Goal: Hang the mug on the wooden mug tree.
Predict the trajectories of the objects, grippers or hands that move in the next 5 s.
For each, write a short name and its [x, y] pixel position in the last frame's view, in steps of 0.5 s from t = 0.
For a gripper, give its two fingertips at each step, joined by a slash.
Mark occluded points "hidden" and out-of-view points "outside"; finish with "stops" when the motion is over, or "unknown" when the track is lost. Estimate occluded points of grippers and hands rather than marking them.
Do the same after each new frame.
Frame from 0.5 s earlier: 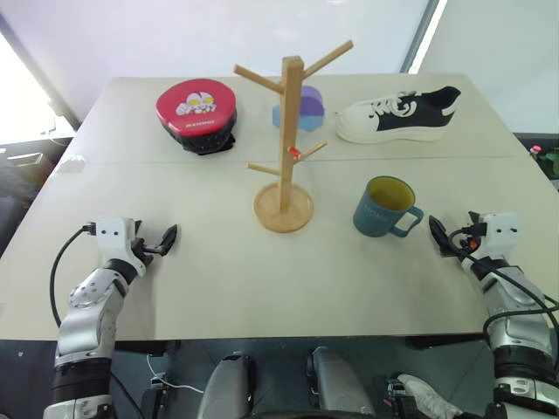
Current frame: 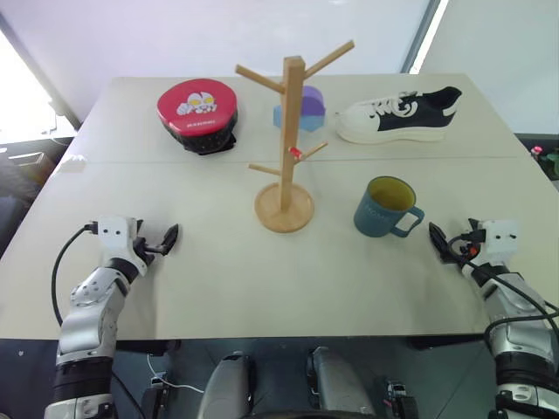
teal mug with yellow interior: [386, 206] [386, 206] [386, 206] [386, 206] [386, 206] [343, 230] [293, 199] [277, 183] [271, 176] [274, 178] [286, 182]
left gripper: [141, 220]/[178, 224] [219, 231]/[246, 254] [297, 243]/[314, 284] [296, 242]/[314, 283] [296, 240]/[314, 281] [284, 235]/[305, 271] [226, 215]/[249, 243] [224, 201]/[248, 231] [223, 188]/[247, 219] [212, 178]/[238, 206] [186, 181]/[215, 198]
right gripper: [430, 223]/[469, 218] [413, 230]/[452, 224] [396, 237]/[436, 230] [395, 229]/[436, 224] [400, 221]/[419, 219] [367, 221]/[371, 217] [322, 174]/[327, 169] [307, 158]/[311, 155] [300, 154]/[305, 149] [316, 161]/[325, 153] [360, 173]/[378, 157]

